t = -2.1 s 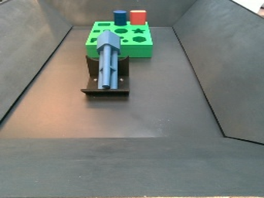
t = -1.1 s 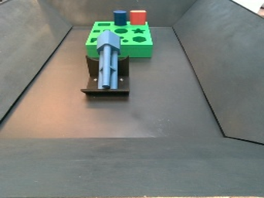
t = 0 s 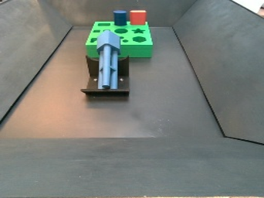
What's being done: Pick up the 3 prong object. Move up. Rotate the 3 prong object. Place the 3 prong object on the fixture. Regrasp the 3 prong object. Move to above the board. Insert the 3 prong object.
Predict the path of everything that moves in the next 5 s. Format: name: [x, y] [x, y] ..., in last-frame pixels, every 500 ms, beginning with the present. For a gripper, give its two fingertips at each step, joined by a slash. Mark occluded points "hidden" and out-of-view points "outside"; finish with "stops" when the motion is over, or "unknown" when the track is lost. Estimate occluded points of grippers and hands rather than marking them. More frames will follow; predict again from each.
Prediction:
light blue three-prong object: [108, 59] [108, 59] [108, 59] [108, 59] [108, 59] [108, 59] [104, 46] [99, 33] [96, 16] [105, 6] hidden
gripper: outside outside outside [93, 0]/outside [93, 28]/[125, 25] [93, 47]/[123, 45] [101, 52]/[114, 51] [94, 32]/[109, 30] [88, 9]/[105, 6] outside outside

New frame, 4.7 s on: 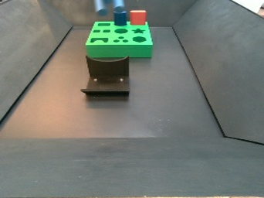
light blue three-prong object: [109, 2] hidden hidden hidden hidden [127, 1] [123, 2] [122, 4] [121, 7] [122, 9] [122, 11]
gripper: outside outside outside outside outside outside outside outside outside outside outside/[126, 0]

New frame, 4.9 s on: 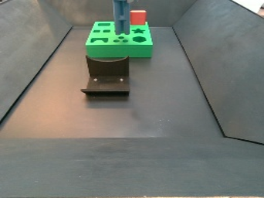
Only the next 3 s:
light blue three-prong object: [122, 10] [122, 14] [122, 16] [121, 19] [121, 22] [121, 24] [122, 25]
gripper: outside outside/[126, 3] [117, 2]/[124, 6] [118, 5]/[124, 9] [119, 8]/[125, 12] [120, 11]/[126, 14] [120, 19]/[125, 23]

